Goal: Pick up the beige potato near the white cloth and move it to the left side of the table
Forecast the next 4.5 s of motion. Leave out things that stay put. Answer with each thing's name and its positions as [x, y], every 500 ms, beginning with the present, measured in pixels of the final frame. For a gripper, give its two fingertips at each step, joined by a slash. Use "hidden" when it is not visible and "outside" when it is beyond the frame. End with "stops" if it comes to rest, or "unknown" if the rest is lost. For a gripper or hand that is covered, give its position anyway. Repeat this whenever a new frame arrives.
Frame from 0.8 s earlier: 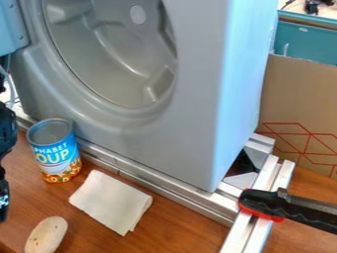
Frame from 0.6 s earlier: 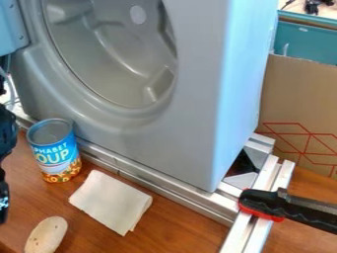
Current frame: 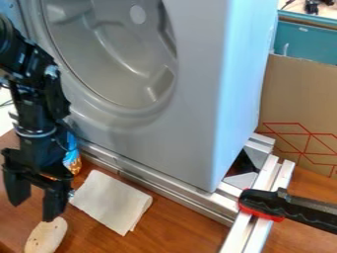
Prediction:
beige potato: [46, 237] [45, 237] [40, 236] [27, 222] [9, 199] hidden hidden hidden hidden [1, 195]
black robot gripper: [15, 205]/[48, 220] [28, 220]/[63, 233] [22, 229]/[56, 244] [14, 218]/[40, 233] [4, 193]/[20, 207] [0, 173]/[3, 186] [0, 180]/[0, 193] [0, 191]/[2, 204] [0, 191]/[2, 206] [0, 177]/[0, 191]

